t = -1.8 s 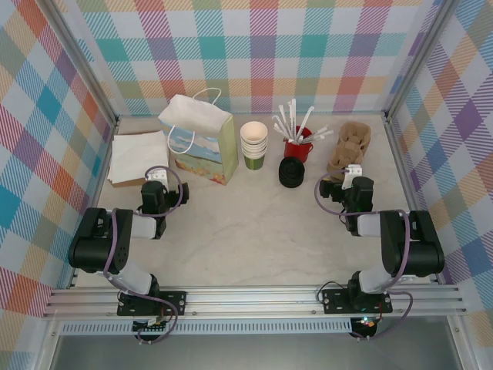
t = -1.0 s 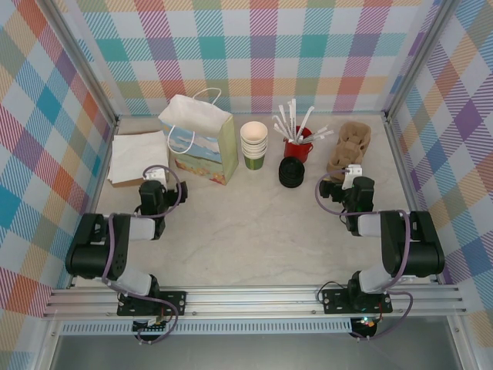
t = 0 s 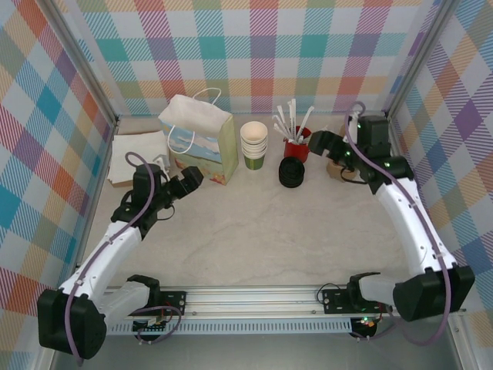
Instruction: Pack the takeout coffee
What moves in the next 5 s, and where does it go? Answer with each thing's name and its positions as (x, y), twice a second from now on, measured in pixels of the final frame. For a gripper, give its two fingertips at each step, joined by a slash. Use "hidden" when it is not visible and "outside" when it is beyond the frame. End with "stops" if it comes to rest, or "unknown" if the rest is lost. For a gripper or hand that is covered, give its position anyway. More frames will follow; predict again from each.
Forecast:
green paper cup: (253, 139) (253, 139) (253, 139) (253, 139) (253, 140) (252, 138) (252, 137) (255, 162) (259, 186) (261, 206) (261, 206)
robot's left gripper: (181, 184)/(200, 173) (205, 191)/(225, 182) (206, 191)/(226, 181) (205, 192)/(225, 182) (203, 193)/(224, 183) (200, 192)/(222, 182) (196, 188)/(217, 178) (194, 187)/(216, 176) stops
robot's right gripper: (311, 141)/(333, 150) (267, 125)/(282, 130) (259, 131)/(270, 135) (260, 133)/(267, 135) (261, 135)/(265, 136) (263, 137)/(265, 138) (265, 127)/(267, 127) (280, 113)/(282, 114) (283, 178)/(285, 178) (272, 199)/(274, 199) (270, 189)/(281, 189)

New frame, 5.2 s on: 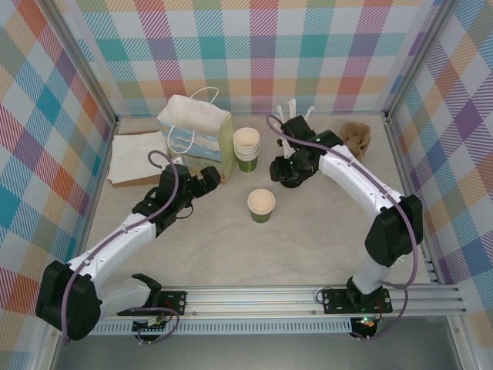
black cup lid: (291, 168) (291, 168) (291, 168) (291, 168) (291, 166) (287, 157) (278, 146) (268, 152) (263, 156) (262, 158) (262, 160)
robot's left gripper: (193, 184)/(215, 173) (190, 184)/(212, 172) (188, 184)/(210, 172) (187, 185)/(210, 173) (187, 185)/(209, 174) (192, 177)/(214, 169) (213, 150)/(234, 165) (241, 149)/(255, 175) (251, 146)/(263, 173) (255, 150)/(264, 172) (251, 148)/(263, 177)
robot's right gripper: (275, 177)/(288, 175) (279, 170)/(289, 168) (277, 167)/(286, 166) (278, 169)/(284, 168) (280, 169)/(281, 169) (281, 158)/(282, 158) (272, 145)/(273, 145) (262, 153)/(262, 153) (257, 156)/(258, 157) (257, 157)/(257, 157) (258, 162)/(258, 162)

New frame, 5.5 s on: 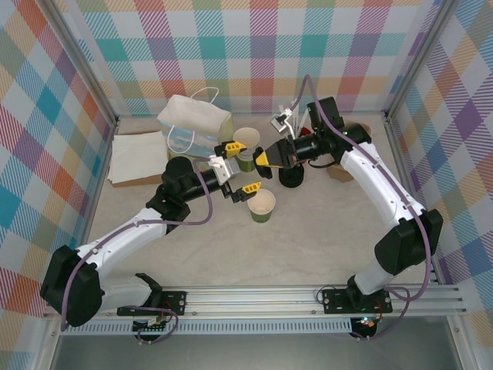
black cup lid: (263, 163) (261, 164) (259, 166) (259, 167) (259, 169) (258, 171) (260, 172) (262, 172) (264, 173) (265, 167) (266, 161)
robot's left gripper: (247, 150)/(261, 182) (253, 151)/(265, 182) (255, 152)/(267, 183) (256, 155)/(266, 182) (256, 157)/(265, 183) (255, 161)/(264, 185) (255, 160)/(264, 185) (254, 160)/(264, 186) (252, 156)/(263, 185) (249, 150)/(262, 182) (256, 151)/(267, 178)
robot's right gripper: (258, 163)/(258, 163) (255, 166)/(255, 166) (254, 167)/(254, 167) (254, 167)/(254, 167) (253, 169)/(255, 170) (253, 171)/(257, 172) (251, 172)/(256, 174) (251, 174)/(253, 175) (254, 173)/(255, 173) (264, 162)/(264, 162) (261, 159)/(261, 160)

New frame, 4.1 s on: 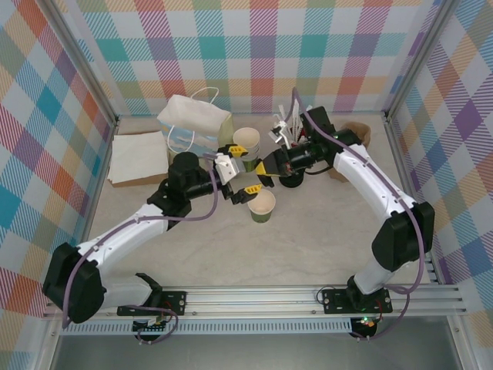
black cup lid: (264, 173) (265, 166) (265, 161) (264, 160) (264, 160) (263, 162) (259, 170) (251, 181) (254, 191) (257, 199) (258, 199)
robot's left gripper: (248, 154)/(261, 185) (251, 151)/(264, 181) (256, 150)/(268, 177) (258, 149)/(268, 174) (259, 150)/(268, 174) (258, 153)/(267, 175) (255, 163)/(262, 184) (247, 174)/(252, 194) (249, 185)/(251, 204) (254, 188)/(254, 206) (256, 189)/(256, 207)
robot's right gripper: (258, 172)/(258, 172) (263, 161)/(263, 161) (261, 159)/(261, 159) (260, 157)/(260, 157) (258, 157)/(259, 158) (258, 159)/(259, 160) (259, 161)/(265, 166) (291, 167)/(308, 172) (306, 190)/(332, 195) (310, 191)/(337, 196) (311, 193)/(338, 198)

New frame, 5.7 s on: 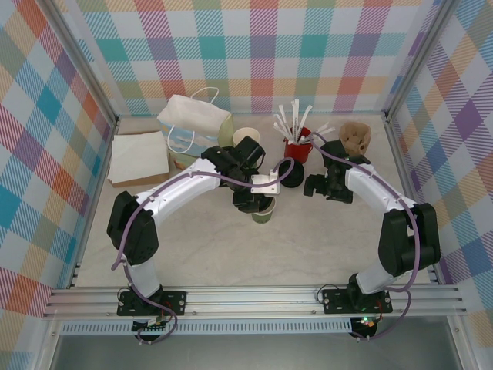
robot's left gripper: (257, 190)/(256, 207) (259, 191)/(258, 209) (260, 189)/(258, 212) (260, 184)/(260, 210) (244, 164)/(258, 191) (232, 176)/(253, 185) (242, 191)/(258, 191) (245, 196)/(256, 195) stops
robot's right gripper: (311, 193)/(338, 198) (311, 193)/(338, 198) (310, 193)/(337, 198) (307, 192)/(333, 198) (302, 180)/(327, 186) (289, 182)/(311, 189) (273, 189)/(293, 196) (272, 196)/(287, 201) (271, 200)/(284, 204) stops

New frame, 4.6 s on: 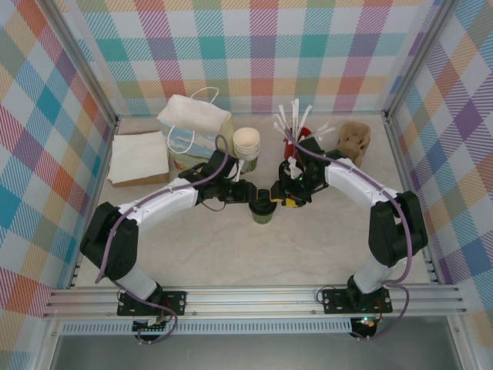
green paper cup: (263, 208) (263, 208) (263, 208) (263, 208) (261, 207) (253, 202) stops
black cup lid: (263, 201) (263, 202) (263, 202) (263, 202) (261, 201) (252, 197) stops
robot's left gripper: (247, 196)/(254, 196) (248, 196)/(255, 196) (248, 196)/(255, 196) (238, 186)/(254, 185) (232, 180)/(248, 178) (221, 180)/(238, 177) (225, 195)/(239, 191) (231, 197)/(244, 193) (232, 197)/(244, 194) (229, 195)/(244, 191) (213, 171)/(233, 168)
robot's right gripper: (272, 201)/(282, 205) (272, 202)/(282, 205) (272, 201)/(281, 204) (270, 195)/(286, 201) (259, 204)/(274, 213) (250, 188)/(264, 197) (257, 191)/(270, 197) (258, 198)/(269, 203) (260, 199)/(268, 202) (260, 196)/(274, 200) (256, 195)/(281, 193)

